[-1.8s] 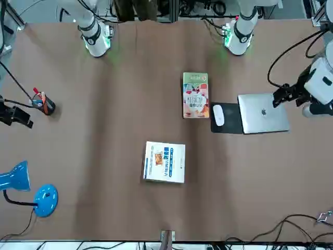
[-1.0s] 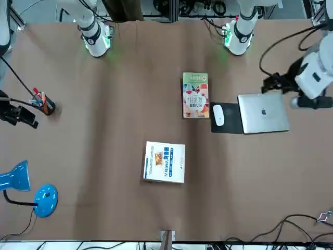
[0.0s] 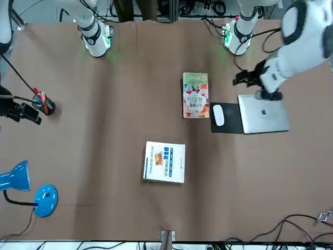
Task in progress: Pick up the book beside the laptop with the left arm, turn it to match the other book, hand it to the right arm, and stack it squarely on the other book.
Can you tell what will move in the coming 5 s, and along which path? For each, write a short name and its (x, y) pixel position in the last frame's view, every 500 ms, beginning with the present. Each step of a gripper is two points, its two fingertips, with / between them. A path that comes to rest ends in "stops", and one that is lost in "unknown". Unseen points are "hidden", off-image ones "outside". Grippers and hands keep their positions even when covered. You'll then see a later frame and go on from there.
colorful book with green band: (196, 95) (196, 95) (196, 95) (196, 95) (196, 95) (196, 95) (195, 96) (194, 99) (195, 104) (196, 109) (196, 120)
left gripper: (41, 119)/(39, 124) (50, 121)/(48, 126) (59, 122)/(57, 127) (65, 125)/(63, 129) (66, 127)/(65, 132) (67, 130)/(66, 135) (67, 132)/(66, 136) (67, 132)/(66, 136) (68, 132)/(67, 137) stops
right gripper: (233, 81)/(234, 85) (224, 80)/(225, 84) (215, 79)/(217, 82) (209, 79)/(210, 82) (207, 80)/(208, 84) (204, 82)/(205, 85) (202, 83)/(203, 86) (202, 85)/(203, 87) (202, 88)/(203, 91) (204, 91)/(205, 94) (205, 102)/(206, 104)

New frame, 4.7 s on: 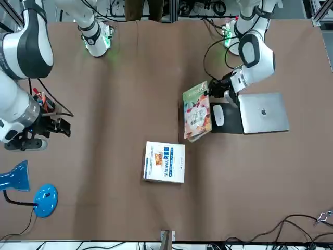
colorful book with green band: (197, 111) (196, 126) (194, 141) (190, 152) (175, 147) (168, 148) (172, 153) (174, 153) (171, 157) (168, 158) (168, 156)
left gripper: (70, 132)/(69, 136) (70, 133)/(69, 138) (71, 135)/(70, 139) (71, 136)/(70, 141) (72, 137)/(71, 141) stops
right gripper: (204, 92)/(206, 95) (205, 108)/(206, 110) (205, 123)/(206, 126) (202, 136)/(203, 139) (191, 139)/(192, 141) (186, 142)/(187, 145) (189, 149)/(190, 152) (191, 152)/(192, 155) (187, 157)/(188, 159) (184, 159)/(185, 161) (185, 159)/(185, 161)

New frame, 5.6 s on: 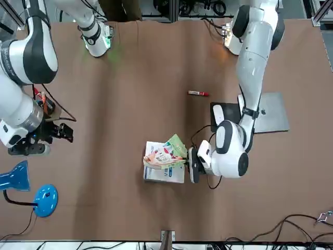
colorful book with green band: (166, 154) (167, 157) (170, 160) stops
left gripper: (73, 138)/(72, 142) (72, 138)/(71, 142) (72, 139)/(71, 143) (85, 141)/(84, 145) (127, 146)/(125, 151) (141, 155)/(138, 160) (155, 164)/(152, 169) (166, 172)/(162, 176) (164, 173)/(160, 178) (163, 174)/(161, 177) (160, 173)/(158, 175)
right gripper: (183, 158)/(184, 162) (183, 156)/(184, 165) (183, 151)/(184, 168) (187, 149)/(190, 155) (213, 140)/(212, 149) (237, 125)/(236, 132) (260, 110)/(261, 116) (279, 97)/(280, 102) (275, 93)/(276, 98) (274, 98)/(275, 103) (275, 98)/(277, 103)

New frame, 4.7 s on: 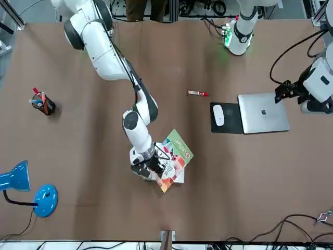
left gripper: (162, 174)/(160, 177) (158, 171)/(156, 174) (155, 167)/(152, 170) (153, 163)/(150, 166) (153, 160)/(148, 165) (162, 158)/(157, 162) (173, 157)/(169, 160) (182, 163)/(179, 165) (184, 164)/(181, 166) (183, 166)/(181, 168) (182, 168)/(179, 170)

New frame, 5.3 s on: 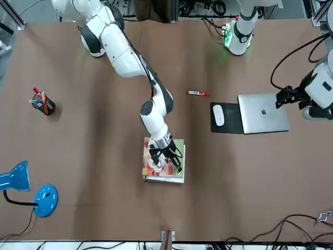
left gripper: (181, 170)/(178, 172) (180, 171)/(178, 173) (180, 172)/(178, 174) (180, 173)/(177, 175) (177, 173)/(174, 175) (160, 175)/(157, 177) (149, 176)/(146, 178) (148, 173)/(144, 175) (150, 171)/(146, 173) (151, 169)/(148, 172) (152, 169)/(148, 171)

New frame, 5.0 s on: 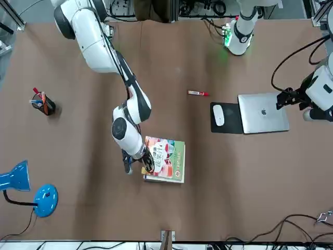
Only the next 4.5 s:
left gripper: (152, 169)/(148, 171) (155, 168)/(152, 170) (157, 167)/(155, 169) (157, 167)/(155, 169) (157, 167)/(155, 170) (157, 169)/(155, 171) (156, 171)/(153, 173) (155, 173)/(152, 175) (153, 174)/(149, 176) (146, 169)/(140, 173)

